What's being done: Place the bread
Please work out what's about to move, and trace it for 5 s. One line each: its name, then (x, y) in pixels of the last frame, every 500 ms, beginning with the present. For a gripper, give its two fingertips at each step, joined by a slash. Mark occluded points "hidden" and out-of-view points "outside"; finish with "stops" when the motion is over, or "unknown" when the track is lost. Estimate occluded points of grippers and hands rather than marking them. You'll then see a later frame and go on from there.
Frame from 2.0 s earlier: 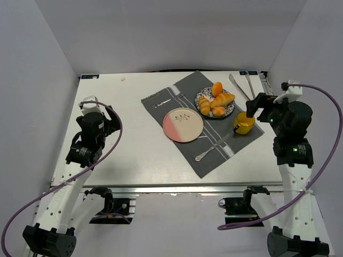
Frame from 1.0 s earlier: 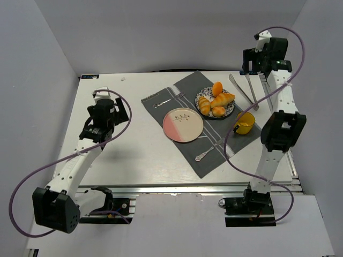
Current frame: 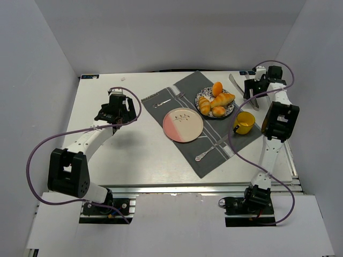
metal tongs: (245, 90) (245, 90) (248, 89) (261, 69) (225, 85) (213, 105) (210, 110) (209, 114) (208, 112) (198, 119) (193, 129)
striped croissant: (204, 105) (204, 105) (204, 105) (204, 105) (204, 105) (204, 105) (204, 105) (203, 105) (199, 104) (184, 114) (175, 125)
robot's right gripper: (244, 97)/(257, 94) (244, 97)/(257, 95) (247, 96)/(253, 95) (256, 74)/(265, 73) (223, 92)/(232, 91) (210, 109)/(218, 109) (208, 117)/(217, 117) (209, 120)/(214, 120) (207, 114)/(212, 114) (198, 128)/(203, 127) (193, 136)/(196, 135)

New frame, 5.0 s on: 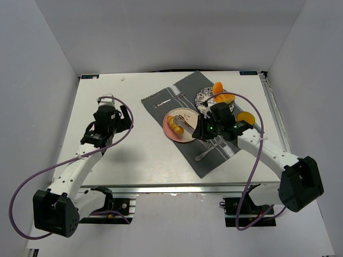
metal tongs: (193, 129) (193, 132) (193, 132) (199, 124) (219, 105) (219, 97) (221, 93) (222, 94) (223, 94) (217, 94) (207, 104)
oval bread roll: (217, 89) (217, 89) (217, 89) (217, 89) (217, 89) (217, 89) (217, 89) (217, 89) (217, 89) (210, 86) (195, 94)
robot's right gripper: (193, 136)/(197, 135) (192, 139)/(197, 138) (191, 138)/(199, 137) (196, 131)/(204, 131) (214, 110)/(224, 113) (211, 99)/(221, 102) (215, 100)/(225, 102) (219, 98)/(229, 99) (219, 99)/(226, 99) (217, 93)/(223, 93) (203, 115)/(208, 114)

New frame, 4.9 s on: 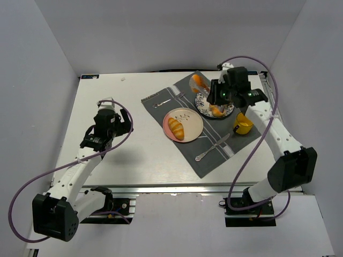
metal tongs: (208, 94) (205, 128) (204, 131) (205, 124) (225, 102) (243, 84) (248, 85) (247, 91) stops
oval bread roll: (197, 84) (190, 121) (190, 125) stops
robot's left gripper: (113, 127)/(130, 122) (111, 128)/(129, 123) (111, 130)/(129, 124) (111, 130)/(129, 124) (112, 130)/(130, 125) (115, 130)/(132, 126) (119, 127)/(136, 123) (120, 127)/(137, 123) (120, 127)/(137, 123) (114, 122)/(131, 117) (93, 127)/(112, 119)
robot's right gripper: (207, 100)/(213, 99) (204, 133)/(210, 131) (202, 136)/(211, 134) (201, 129)/(211, 127) (214, 100)/(225, 98) (239, 88)/(248, 88) (247, 87)/(257, 86) (245, 98)/(253, 97) (245, 98)/(258, 97) (229, 74)/(248, 73) (218, 125)/(234, 124)

